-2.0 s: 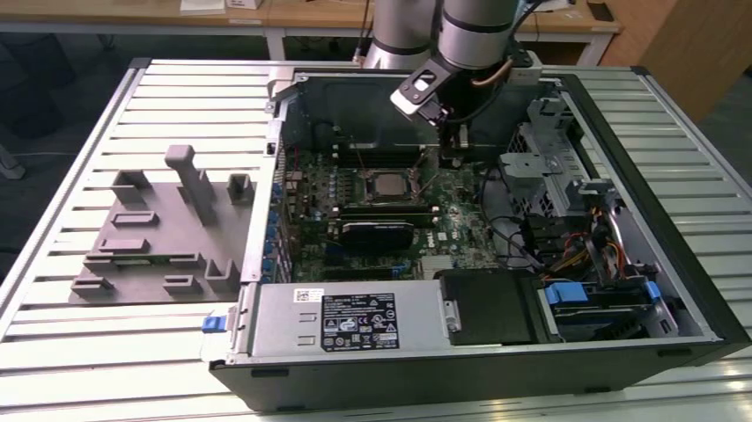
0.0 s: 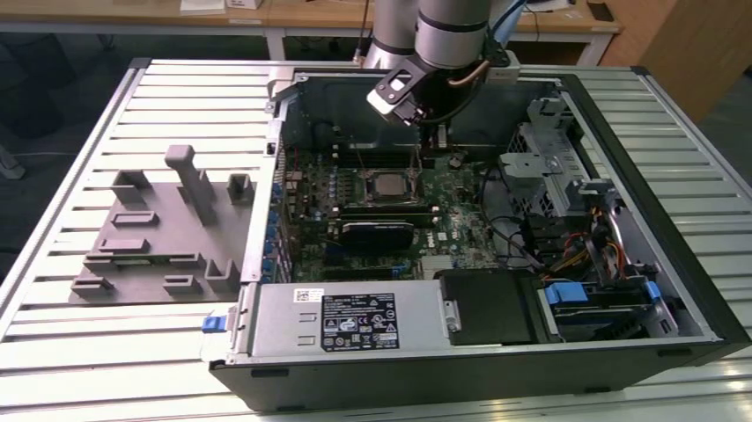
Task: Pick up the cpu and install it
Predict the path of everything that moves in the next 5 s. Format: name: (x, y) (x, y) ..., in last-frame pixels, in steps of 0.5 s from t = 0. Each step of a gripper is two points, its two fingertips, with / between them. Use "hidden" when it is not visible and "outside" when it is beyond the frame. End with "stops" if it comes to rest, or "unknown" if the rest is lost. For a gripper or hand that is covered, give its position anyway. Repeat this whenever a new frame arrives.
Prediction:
metal CPU socket lever: (418, 177) (416, 176) (414, 176) (414, 176) (412, 177) (410, 177) (409, 179) (407, 180) (404, 181) stops
gripper: (426, 166)/(426, 166) (422, 166)/(422, 166) (421, 166)/(421, 166) (420, 167)/(420, 166) (419, 168)/(419, 168) (414, 169)/(414, 168) (410, 170)/(410, 170) (407, 171)/(407, 171) (403, 172)/(403, 172) (397, 174)/(397, 174) (394, 175)/(394, 174)

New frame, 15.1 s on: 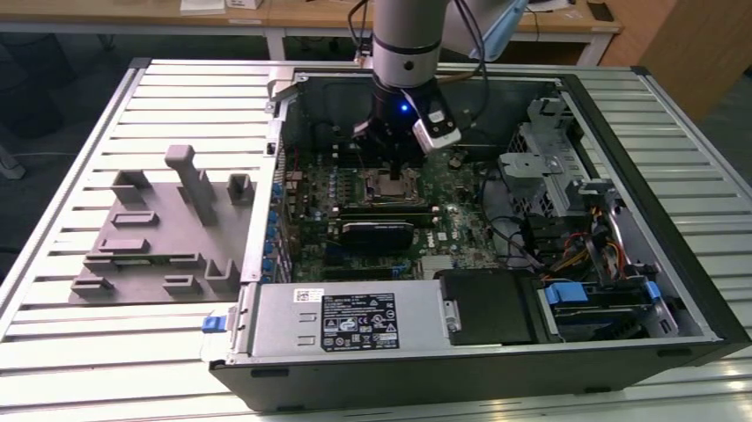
gripper: (395, 177)/(395, 177) (395, 178)/(395, 178) (393, 179)/(393, 179) (389, 179)/(388, 179) (385, 180)/(384, 180) (381, 181)/(380, 181) (378, 181)/(378, 181) stops

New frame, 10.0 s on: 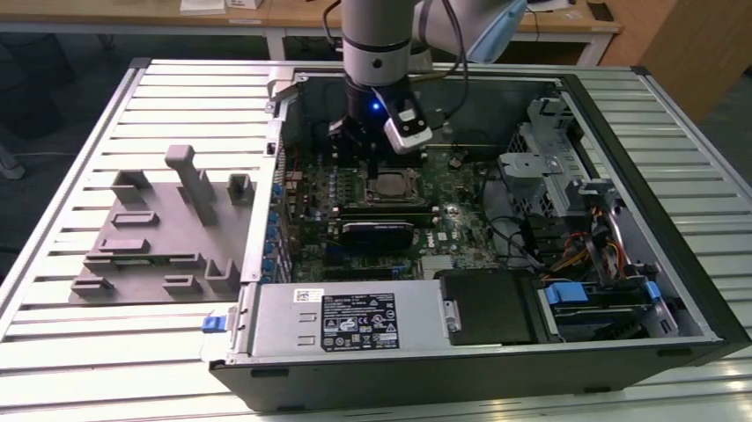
gripper: (373, 176)/(373, 176) (374, 171)/(373, 171) (374, 167)/(374, 167) (374, 166)/(374, 166) (374, 166)/(374, 166) (380, 166)/(379, 166) (389, 166)/(388, 166) (395, 166)/(395, 166) stops

